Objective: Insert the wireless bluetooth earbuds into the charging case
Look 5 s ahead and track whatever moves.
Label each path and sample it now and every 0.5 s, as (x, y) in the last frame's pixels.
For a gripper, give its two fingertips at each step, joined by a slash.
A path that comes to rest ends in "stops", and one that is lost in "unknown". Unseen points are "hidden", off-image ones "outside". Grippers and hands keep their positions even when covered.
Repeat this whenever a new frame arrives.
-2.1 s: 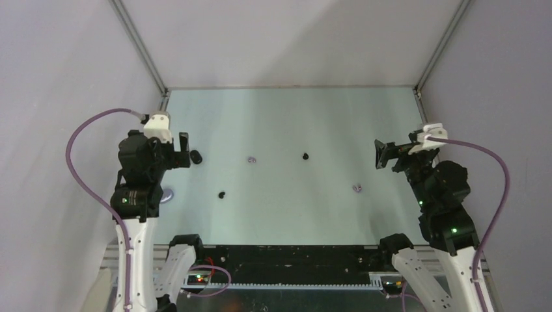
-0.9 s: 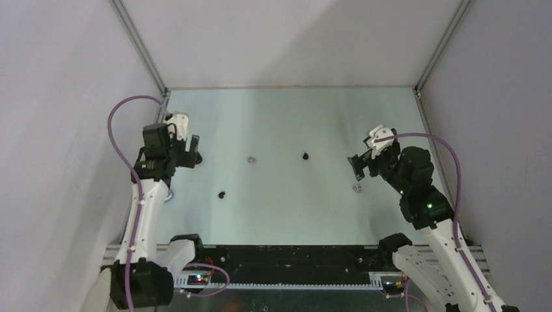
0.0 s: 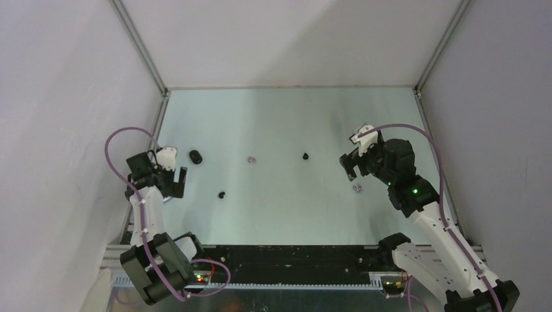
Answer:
purple charging case: (165, 196) hidden (162, 197) (162, 197) (164, 197) hidden (245, 140) (262, 162) (267, 166) (270, 160) (273, 156)
robot's left gripper: (156, 186)/(181, 190) (156, 193)/(180, 196) (152, 191)/(175, 193) (156, 196)/(178, 197) (163, 195)/(177, 196) (178, 156)/(192, 162) (241, 130)/(250, 143) (261, 155)/(266, 171) (263, 159)/(268, 174) (260, 153)/(269, 177) (257, 132)/(266, 152)
robot's right gripper: (341, 161)/(361, 144) (340, 161)/(361, 144) (340, 161)/(360, 145) (340, 162)/(360, 145) (339, 161)/(359, 144) (316, 134)/(334, 115) (284, 136)/(294, 129) (263, 156)/(269, 155) (258, 169)/(263, 167) (262, 166)/(265, 165) (278, 156)/(279, 152)

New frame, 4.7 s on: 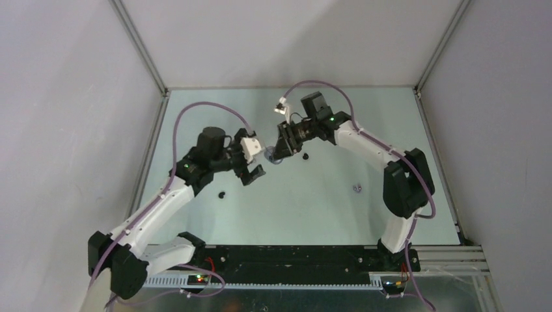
purple charging case: (273, 155) (273, 157) (274, 159) (275, 162) (276, 164) (277, 166) (277, 164) (277, 162) (278, 159) (283, 149) (289, 139)
robot's left gripper: (255, 148)/(265, 171) (265, 139)/(269, 158) (272, 152)/(273, 169) (273, 159)/(273, 166) (273, 161)/(273, 166) (274, 162)/(274, 167) (274, 162)/(274, 167) (274, 159)/(273, 177) (278, 166)/(270, 181) (275, 141)/(270, 156) (264, 118)/(276, 133)
robot's right gripper: (270, 160)/(273, 158) (278, 160)/(280, 155) (277, 162)/(279, 157) (275, 169)/(276, 164) (276, 170)/(277, 165) (281, 170)/(282, 161) (282, 169)/(282, 168) (283, 167)/(283, 163) (279, 168)/(279, 165) (286, 148)/(287, 145) (293, 143)/(294, 139)

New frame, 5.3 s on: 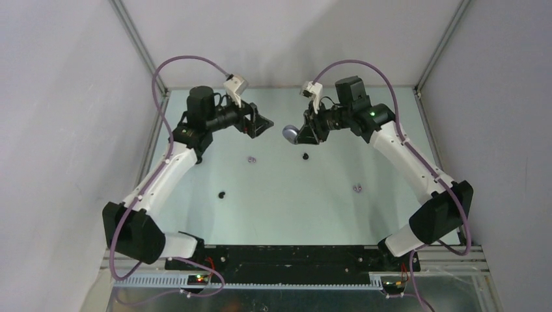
purple charging case: (292, 134) (289, 138) (279, 152) (280, 152) (281, 149) (283, 147) (285, 146) (282, 148) (281, 149) stops
robot's left gripper: (257, 110)/(273, 122) (273, 131)/(279, 147) (284, 154)/(282, 175) (286, 153)/(283, 172) (289, 150)/(287, 166) (289, 151)/(287, 166) (289, 153)/(287, 167) (288, 154)/(287, 165) (288, 155)/(287, 162) stops
robot's right gripper: (295, 140)/(297, 136) (294, 143)/(296, 139) (282, 158)/(282, 155) (284, 157)/(284, 154) (286, 154)/(287, 151) (288, 151)/(288, 148) (288, 152)/(289, 148) (287, 154)/(287, 150) stops

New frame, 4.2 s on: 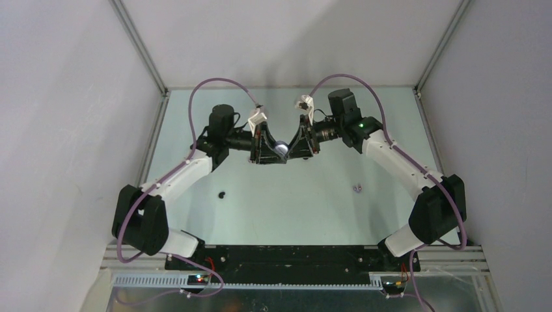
purple charging case: (281, 150) (281, 152) (281, 154) (281, 156) (281, 156) (283, 155) (280, 153) (269, 149) (264, 158) (261, 170) (263, 164)
robot's left gripper: (287, 156)/(287, 161) (287, 156)/(287, 161) (287, 160)/(286, 165) (286, 162)/(286, 167) (285, 162)/(285, 167) (286, 164)/(285, 169) (283, 160)/(282, 165) (271, 153)/(270, 159) (265, 165)/(265, 171) (263, 177)/(261, 183) (264, 169)/(263, 174)
robot's right gripper: (285, 155)/(286, 152) (286, 156)/(286, 151) (286, 157)/(287, 149) (283, 158)/(286, 147) (286, 154)/(289, 144) (289, 152)/(292, 141) (293, 149)/(296, 136) (334, 135)/(343, 122) (354, 196)/(360, 184) (353, 197)/(356, 181) (359, 192)/(361, 176)

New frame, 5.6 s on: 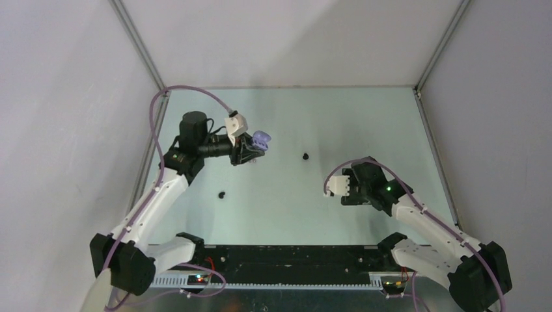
robot's right gripper: (359, 193)/(360, 175) (356, 196)/(354, 181) (361, 200)/(359, 192) (356, 195)/(355, 187) (358, 191)/(357, 186) (353, 187)/(353, 187) (351, 180)/(351, 177) (358, 185)/(358, 181) (355, 184)/(355, 180) (357, 182)/(358, 178) (362, 181)/(363, 178)

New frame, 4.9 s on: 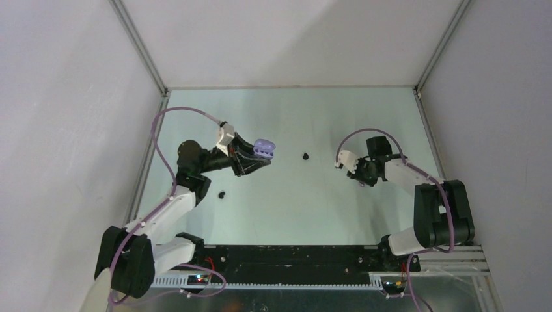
purple charging case: (264, 149) (265, 150) (272, 156) (279, 163) (285, 173) (282, 180) (282, 180) (282, 180) (281, 181) stops
purple earbud: (362, 183) (360, 181) (344, 163) (327, 160) (308, 166) (297, 176) (289, 182) (286, 182) (282, 183) stops
robot's left gripper: (269, 154)/(270, 160) (269, 153)/(271, 160) (274, 159)/(275, 165) (285, 176)/(283, 182) (288, 178)/(285, 184) (280, 195)/(276, 201) (284, 187)/(280, 193) (284, 188)/(280, 193) stops
robot's right gripper: (361, 181)/(362, 178) (361, 180)/(361, 180) (350, 161)/(350, 161) (321, 141)/(321, 141) (306, 162)/(306, 162) (294, 177)/(294, 177) (286, 179)/(286, 179) (282, 182)/(282, 182) (281, 184)/(281, 184) (281, 185)/(281, 184) (280, 189)/(278, 185)

